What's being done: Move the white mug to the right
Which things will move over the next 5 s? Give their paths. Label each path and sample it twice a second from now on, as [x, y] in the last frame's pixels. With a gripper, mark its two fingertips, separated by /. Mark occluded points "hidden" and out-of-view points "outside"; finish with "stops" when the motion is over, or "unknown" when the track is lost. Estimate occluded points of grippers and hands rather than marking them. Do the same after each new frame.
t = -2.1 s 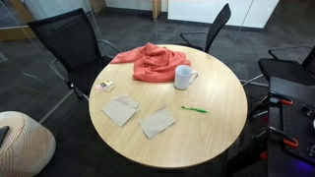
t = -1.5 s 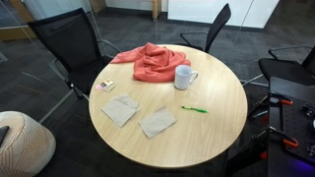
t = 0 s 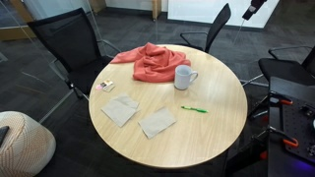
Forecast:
gripper: [251, 12]/[245, 18] [241, 27]/[234, 33] [240, 28]/[234, 34] [228, 36]/[220, 42] [214, 42]/[206, 49] [204, 51]/[196, 57] [197, 56]/[189, 63] [195, 60]/[188, 67] [194, 63]/[187, 70] [191, 66]/[186, 72] [188, 70]/[186, 72]

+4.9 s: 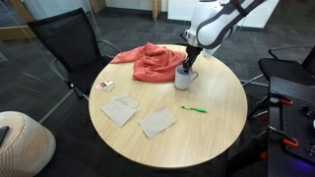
white mug: [183, 77] [183, 77] [188, 79] [197, 73] [203, 64] [206, 57] [207, 57] [206, 59] stops
gripper: [189, 69]/[186, 72] [187, 71]/[186, 72] [191, 74]/[190, 74] [203, 68]/[202, 69] [210, 59]/[209, 60] [213, 54]/[212, 54] [215, 54]/[213, 54] [214, 56]/[212, 56] [212, 56]/[211, 56] [213, 55]/[210, 55] [217, 49]/[206, 49]

